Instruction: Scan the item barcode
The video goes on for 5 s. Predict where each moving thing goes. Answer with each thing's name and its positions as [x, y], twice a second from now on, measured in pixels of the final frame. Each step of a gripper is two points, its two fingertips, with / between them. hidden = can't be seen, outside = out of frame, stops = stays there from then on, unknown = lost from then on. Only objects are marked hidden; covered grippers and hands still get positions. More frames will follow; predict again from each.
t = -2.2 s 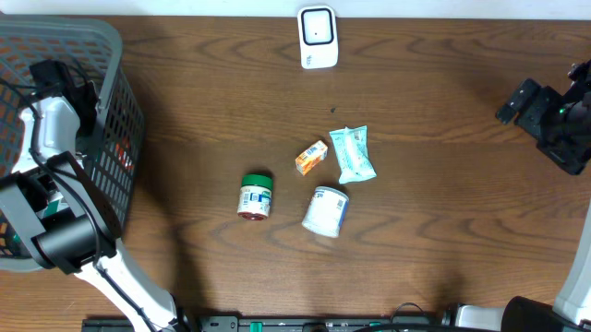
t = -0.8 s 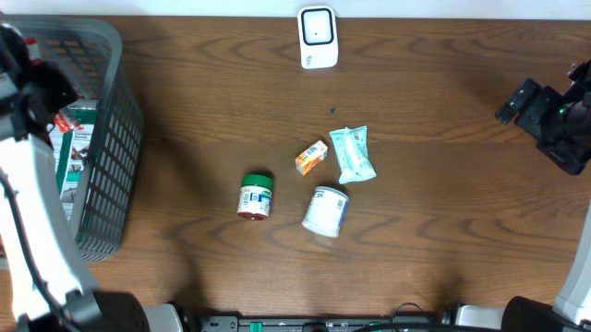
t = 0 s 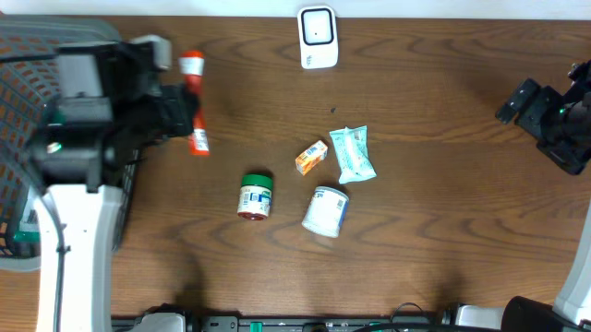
red stick sachet: [196, 103] [220, 119] [241, 131] [245, 132] [249, 136] stops
robot's left gripper: [192, 100]/[194, 100] [237, 115]/[238, 115] [240, 132]/[241, 132] [244, 129]/[245, 129] [237, 130]/[252, 130] [217, 102]/[232, 101] [22, 92]/[56, 72] [3, 150]/[37, 122] [56, 171]/[92, 153] [59, 176]/[94, 158] [43, 164]/[80, 145]

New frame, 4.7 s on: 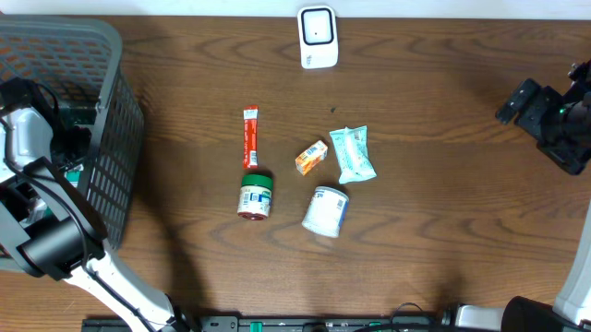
green 3M package: [56, 173] [56, 173] [56, 173] [56, 173] [55, 173] [54, 171] [45, 162] [24, 140] [28, 110] [70, 66] [193, 93]
robot's left gripper: [58, 175]/[93, 157] [48, 161]/[85, 143] [64, 173]/[101, 158] [60, 176]/[99, 163] [49, 172]/[87, 160] [50, 174]/[87, 160] [57, 170]/[76, 163] [55, 165]/[57, 164] outside [58, 50]/[61, 49] [259, 64]/[261, 64]

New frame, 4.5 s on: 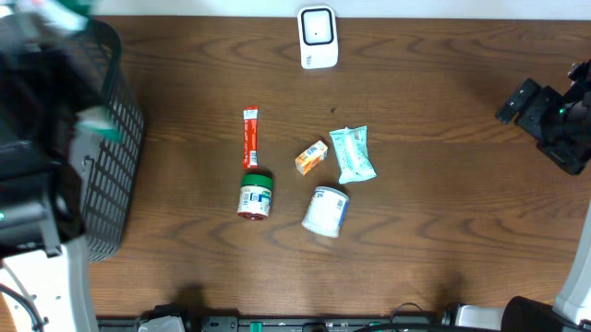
green 3M package: [70, 66] [193, 93] [315, 120] [438, 148] [429, 154] [418, 161] [398, 182] stops
robot's left gripper: [58, 50]/[61, 49] [259, 64]/[261, 64] [355, 89]/[357, 89] [433, 143]/[436, 143] [420, 149]/[422, 149] [413, 154]/[418, 153] [405, 151]/[438, 148] [403, 136]/[438, 146] [224, 95]/[267, 93] [112, 127]/[153, 107] [117, 132]/[161, 112]
robot's right gripper: [500, 112]/[545, 148] [500, 112]/[545, 148] [503, 113]/[548, 149] [577, 130]/outside [577, 131]/outside [577, 132]/outside [577, 132]/outside [569, 130]/outside [495, 137]/[537, 164] [408, 175]/[447, 187] [413, 198]/[416, 199]

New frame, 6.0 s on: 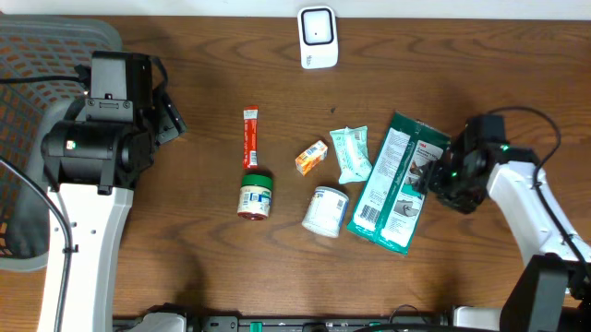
green 3M package: [398, 182] [398, 182] [398, 182] [382, 189] stops
white tub with blue label: [325, 211] [325, 211] [325, 211] [321, 210] [313, 207] [319, 209] stops
robot's left gripper: [117, 133]/[162, 113] [117, 133]/[162, 113] [117, 133]/[162, 113] [117, 133]/[162, 113] [117, 133]/[162, 113] [117, 123]/[161, 102] [206, 118]/[216, 114] [333, 163]/[335, 164] [362, 181]/[363, 182] stops
robot's right gripper: [416, 189]/[440, 201] [415, 183]/[451, 200] [403, 183]/[431, 196] [401, 196]/[408, 200] [397, 194]/[411, 201] [397, 198]/[415, 207] stops

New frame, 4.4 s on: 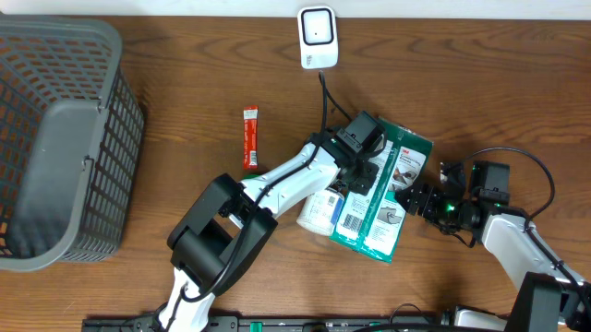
green 3M package: [381, 190] [382, 191] [382, 191] [382, 191] [375, 190] [372, 191] [372, 191] [372, 193] [372, 194] [371, 196] [373, 207]
white tub with blue label: [321, 210] [322, 211] [322, 211] [322, 211] [308, 204] [303, 201] [304, 202] [307, 203] [307, 203] [306, 202] [296, 198]
robot's right gripper: [398, 198]/[420, 210] [397, 197]/[419, 209] [396, 195]/[414, 207] [388, 197]/[406, 207] [380, 200]/[395, 207] [378, 201]/[394, 210] [378, 202]/[394, 211] [377, 202]/[394, 215] [373, 199]/[389, 211] [378, 208]/[381, 210] [381, 220]/[381, 220]

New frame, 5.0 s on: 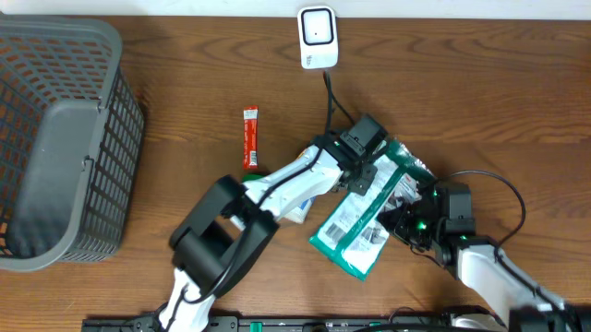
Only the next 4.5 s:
green 3M package: [373, 207] [385, 209] [403, 178] [426, 131] [390, 116] [343, 110] [310, 104] [277, 97] [281, 86] [281, 63]
white tub with blue label: [296, 198] [300, 200] [305, 202] [314, 206] [328, 213] [344, 221] [362, 226] [380, 230] [395, 231] [410, 227]
robot's left gripper: [356, 176]/[357, 177] [342, 121]/[346, 123] [182, 77]/[193, 75] [95, 87]/[138, 67] stops
robot's right gripper: [381, 220]/[381, 220] [387, 222]/[387, 222] [413, 188]/[413, 188] [430, 148]/[430, 148] [393, 109]/[393, 109] [343, 107]/[343, 107] [298, 104]/[298, 104] [288, 104]/[288, 104] [300, 93]/[300, 93] [285, 63]/[285, 63]

